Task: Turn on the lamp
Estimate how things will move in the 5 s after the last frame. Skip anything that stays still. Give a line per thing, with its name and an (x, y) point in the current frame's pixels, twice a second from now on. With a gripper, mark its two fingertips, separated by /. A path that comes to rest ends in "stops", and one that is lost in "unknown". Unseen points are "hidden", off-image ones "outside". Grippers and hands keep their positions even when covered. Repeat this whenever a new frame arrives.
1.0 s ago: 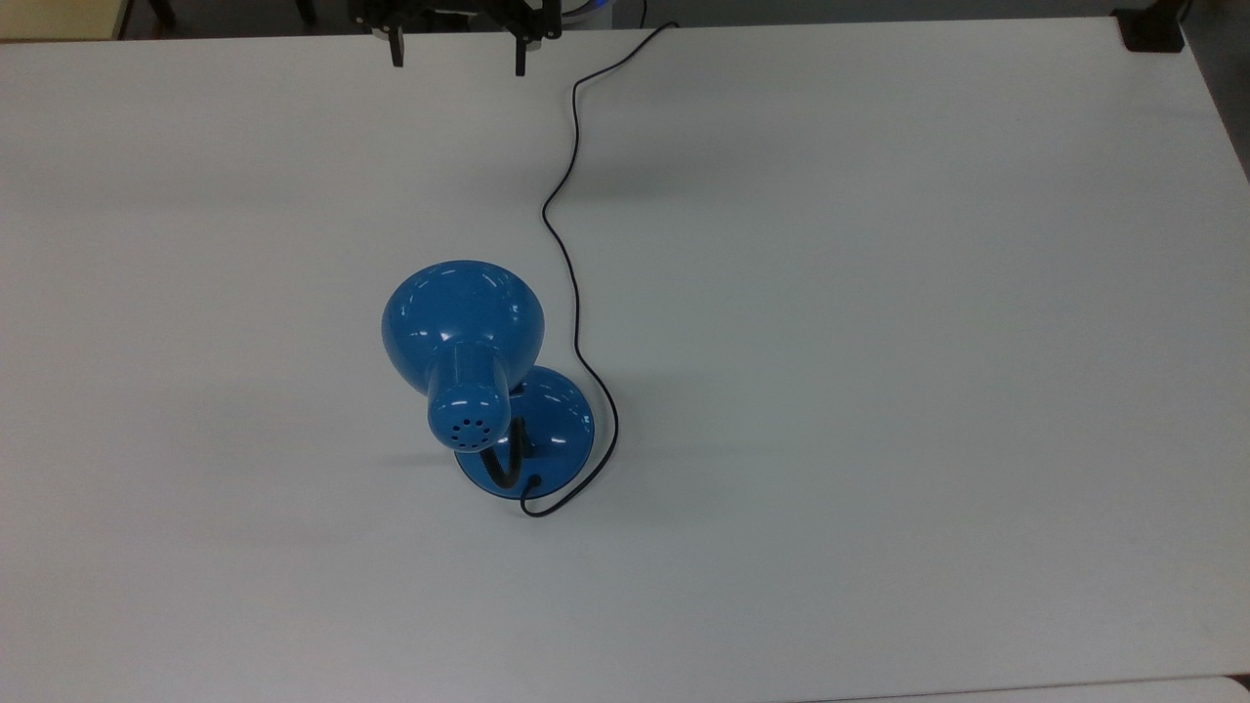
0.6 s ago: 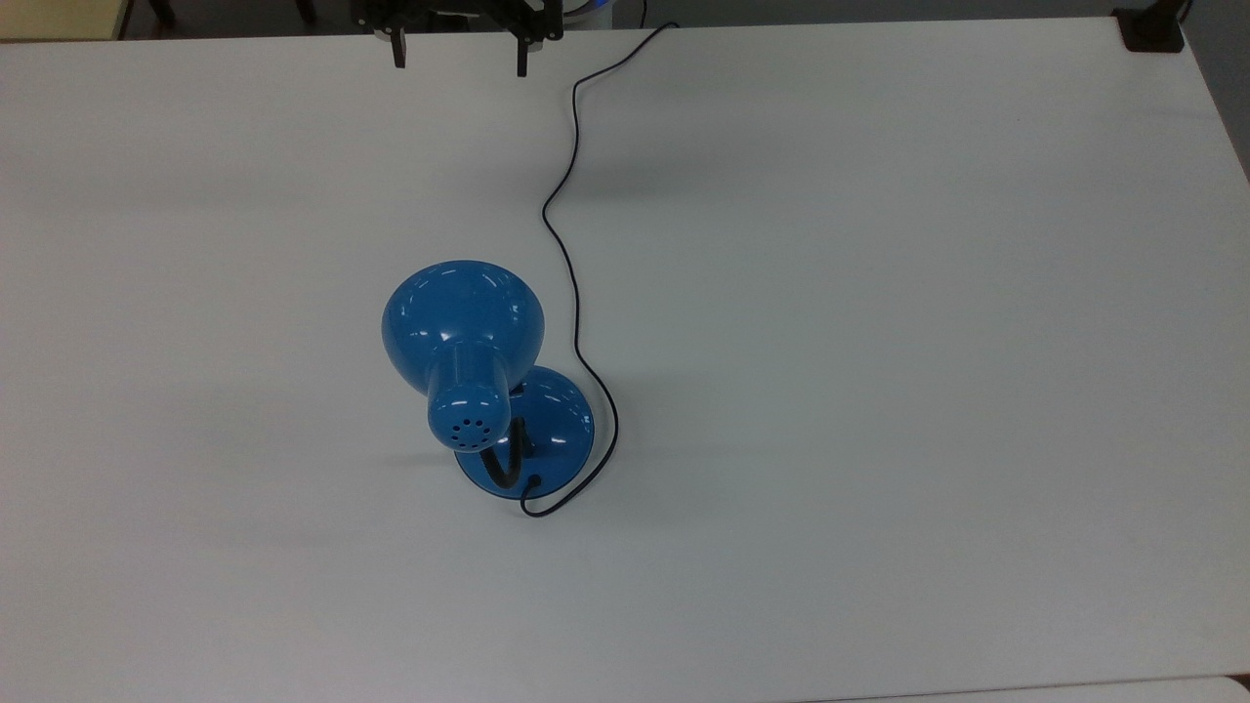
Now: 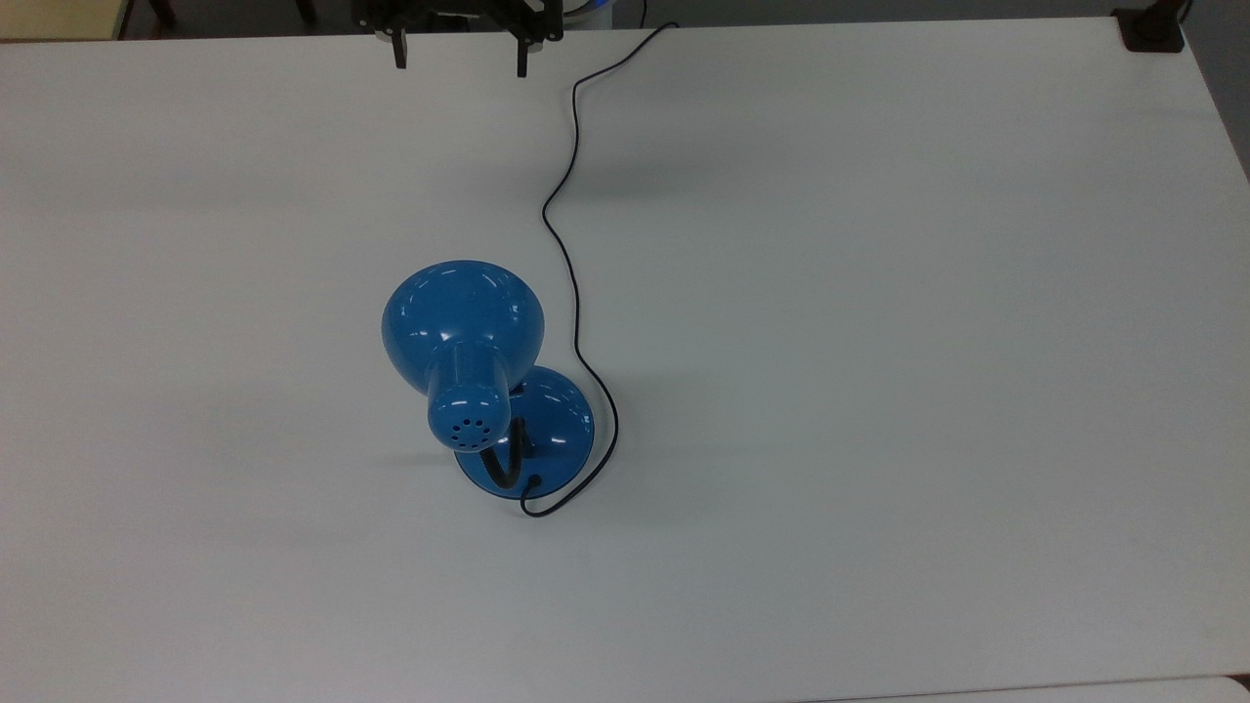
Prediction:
gripper: (414, 68)/(518, 76) (441, 80)/(493, 84) (468, 90)/(469, 90) (482, 154)/(483, 154) (504, 284)/(505, 284) (518, 355)/(519, 355) (523, 379)/(524, 379) (527, 399)/(528, 399) (528, 402)/(528, 402) (516, 359)/(517, 359) (498, 205)/(499, 205)

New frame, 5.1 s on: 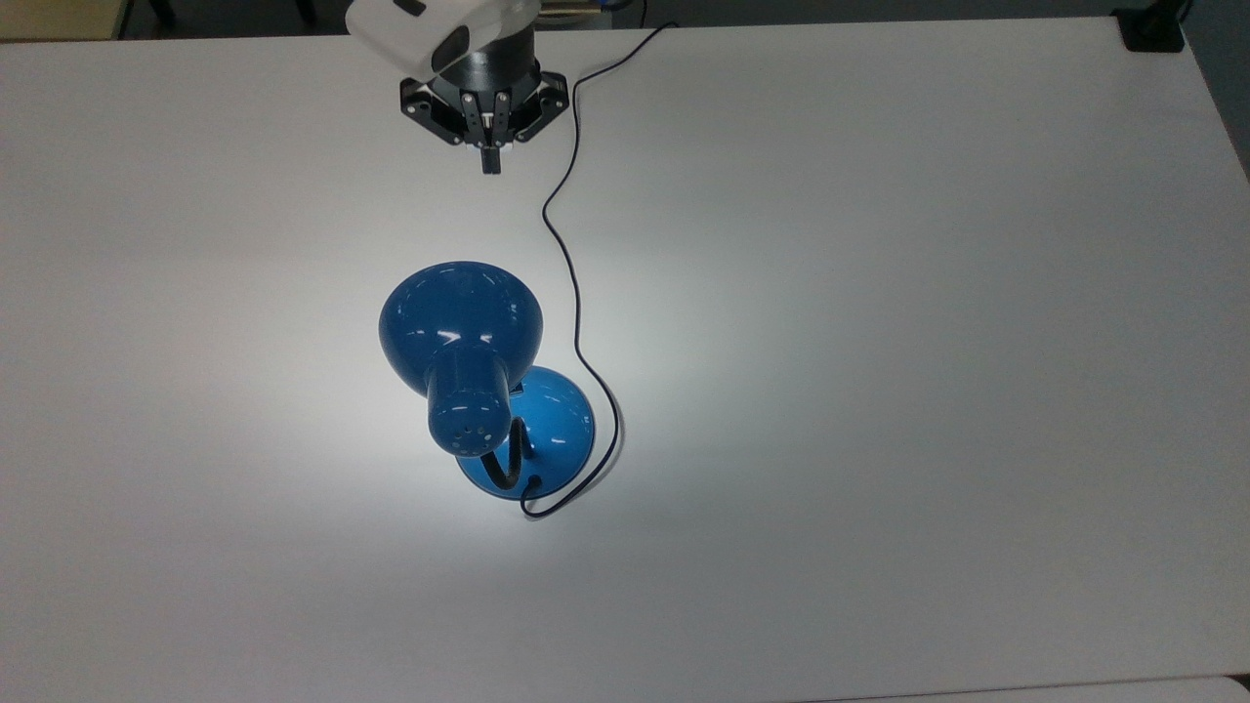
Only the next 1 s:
gripper: (495, 174)/(496, 174) (484, 81)/(485, 81) (454, 69)/(495, 70)

